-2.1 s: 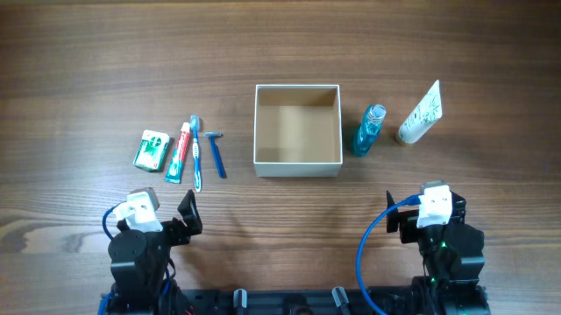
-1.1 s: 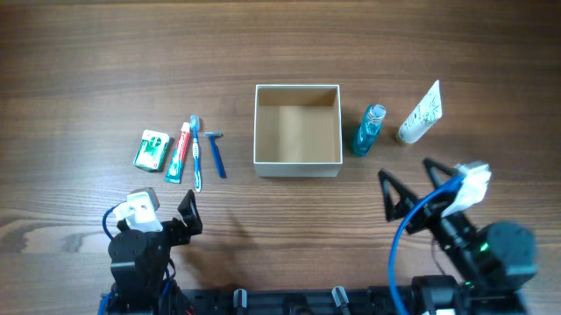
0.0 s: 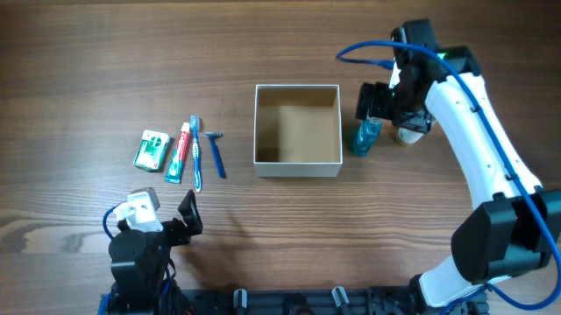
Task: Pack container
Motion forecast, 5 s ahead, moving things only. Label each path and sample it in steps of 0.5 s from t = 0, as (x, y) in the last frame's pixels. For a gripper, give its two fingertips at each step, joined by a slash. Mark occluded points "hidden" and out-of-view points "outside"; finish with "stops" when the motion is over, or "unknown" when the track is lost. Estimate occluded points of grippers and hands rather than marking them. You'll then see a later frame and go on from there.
blue mouthwash bottle: (369, 130) (371, 132) (361, 129) (325, 114) (329, 112) (323, 108) stops
white lotion tube: (421, 116) (421, 116) (421, 116) (421, 116) (421, 116) (421, 116) (421, 116) (419, 115) (415, 115) (364, 126) (337, 135)
right gripper: (360, 105)/(399, 108) (366, 114)/(395, 118) (358, 120)/(380, 122) (318, 116)/(342, 113) (319, 107)/(342, 107) (344, 99)/(374, 102) (425, 84)/(464, 93) (417, 100)/(445, 106) (422, 118)/(439, 122) (364, 118)/(379, 121) (335, 116)/(349, 117)

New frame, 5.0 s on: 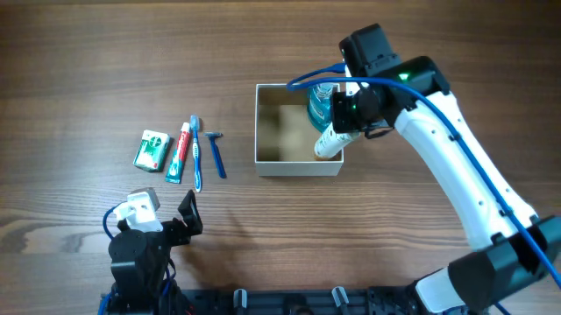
white lotion tube: (337, 135) (327, 135) stops
green soap box: (152, 151) (152, 151) (152, 151) (152, 151) (152, 151) (152, 151) (152, 151) (152, 151) (150, 145) (248, 98) (282, 124)
left gripper: (140, 191)/(191, 190) (140, 191)/(191, 190) (140, 191)/(191, 190) (130, 161)/(183, 159) (120, 132)/(174, 127) (117, 119)/(167, 115) (124, 131)/(161, 130) (131, 138)/(169, 140) (137, 135)/(162, 135) (232, 93)/(259, 94) (270, 113)/(295, 116)
right gripper: (336, 116)/(350, 117) (326, 118)/(340, 117) (393, 91)/(433, 101) (405, 87)/(445, 98) (417, 83)/(457, 95) (424, 81)/(465, 93) stops

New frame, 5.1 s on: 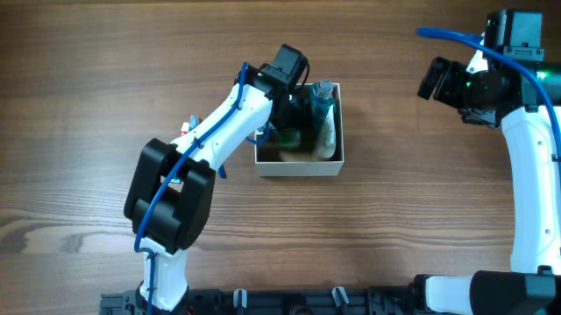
red and teal toothpaste tube: (179, 153) (179, 153) (179, 153) (177, 154) (204, 137) (263, 120) (288, 134) stops
blue and white toothbrush: (196, 153) (196, 153) (198, 153) (199, 153) (197, 153) (197, 153) (197, 153) (197, 153) (195, 153) (195, 145) (234, 129)
left gripper: (277, 117)/(302, 120) (140, 86)/(196, 81) (149, 120)/(188, 119) (167, 134)/(190, 134) (200, 118)/(212, 118) (259, 105)/(272, 106) (241, 111)/(266, 113) (180, 112)/(217, 113) (186, 136)/(208, 135) (188, 124)/(200, 123) (227, 109)/(239, 108)

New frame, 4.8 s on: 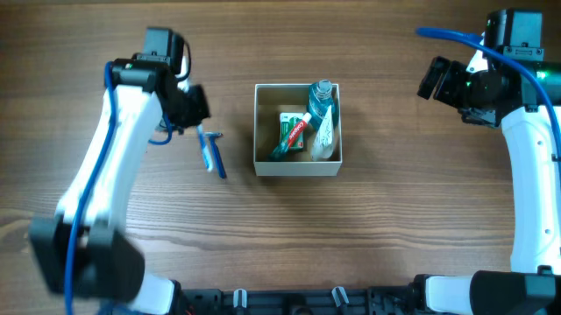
white lotion tube: (325, 136) (325, 136) (325, 136) (325, 136) (325, 136) (325, 136) (322, 137) (310, 140) stops
blue and white toothbrush: (200, 131) (284, 126) (285, 126) (285, 126) (285, 126) (285, 126) (283, 126) (275, 126) stops
blue razor: (216, 154) (216, 154) (216, 154) (216, 154) (215, 157) (235, 113) (269, 133) (261, 132) stops
white open cardboard box: (298, 130) (298, 130) (298, 130) (298, 130) (298, 130) (298, 130) (296, 130) (286, 130) stops
left gripper: (191, 108)/(203, 106) (280, 110)/(292, 110) (228, 118)/(255, 116) (202, 146)/(228, 144) (206, 145)/(222, 144) (230, 112)/(242, 111) (261, 123)/(276, 124) (222, 115)/(258, 116) (148, 137)/(196, 136) (128, 172)/(179, 171) (137, 186)/(187, 183)

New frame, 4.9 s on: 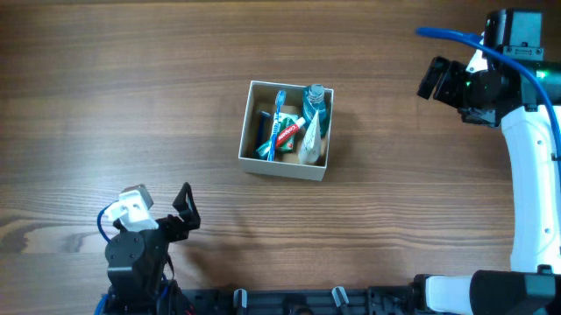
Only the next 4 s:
right gripper: (424, 81)/(465, 93) (424, 81)/(465, 93) (421, 112)/(462, 124) (409, 134)/(453, 139) (397, 155)/(445, 153) (386, 177)/(437, 167) stops

